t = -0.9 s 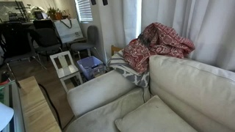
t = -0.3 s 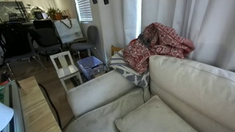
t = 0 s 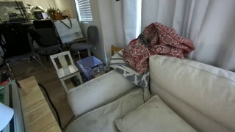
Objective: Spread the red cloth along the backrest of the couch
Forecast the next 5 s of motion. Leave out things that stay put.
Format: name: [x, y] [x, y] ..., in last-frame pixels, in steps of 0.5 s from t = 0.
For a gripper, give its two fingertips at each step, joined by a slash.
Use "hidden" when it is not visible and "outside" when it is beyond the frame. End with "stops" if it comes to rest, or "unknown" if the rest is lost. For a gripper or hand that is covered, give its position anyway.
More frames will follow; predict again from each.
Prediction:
red patterned cloth: [156, 45] [156, 45] [156, 45] [156, 45] [156, 46] [156, 46] [157, 46] [167, 43] [175, 42] [182, 46] [189, 51]
black robot gripper: [112, 0]/[118, 1] [135, 6]/[137, 6] [144, 17]/[145, 18] [146, 21]/[147, 22] [149, 24]/[150, 26] [153, 26]/[154, 27] [157, 27]/[159, 29] [183, 20]/[185, 22] [198, 15]/[201, 17] outside outside

